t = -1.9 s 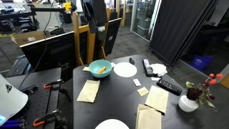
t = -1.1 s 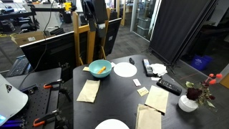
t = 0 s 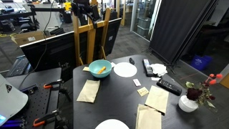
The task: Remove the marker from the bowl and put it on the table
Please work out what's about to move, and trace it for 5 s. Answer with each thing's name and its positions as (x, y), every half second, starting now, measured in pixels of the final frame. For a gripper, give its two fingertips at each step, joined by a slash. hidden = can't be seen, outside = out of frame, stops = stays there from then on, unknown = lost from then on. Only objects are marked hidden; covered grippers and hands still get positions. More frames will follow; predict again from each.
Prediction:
gripper: (96, 28)/(84, 25) (93, 36)/(82, 34) (96, 44)/(85, 42) (97, 51)/(87, 49) (99, 58)/(89, 56) (99, 60)/(89, 58) (99, 61)/(89, 60) (103, 64)/(93, 63) (106, 67)/(96, 65) (106, 70)/(98, 68) (104, 71)/(100, 70)

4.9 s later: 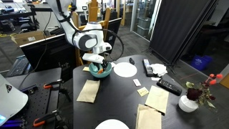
orange marker: (102, 70) (101, 70) (102, 68) (106, 67) (110, 66) (115, 70) (120, 78) (123, 81) stops
gripper: (104, 71)/(99, 69) (103, 71)/(101, 70) (104, 68)/(102, 68) (107, 61)/(105, 61) (113, 61)/(111, 60) (118, 68)/(116, 68) (124, 78)/(122, 77) (128, 80)/(125, 78) (136, 76)/(127, 71) (138, 66)/(127, 60) (133, 57)/(122, 52)

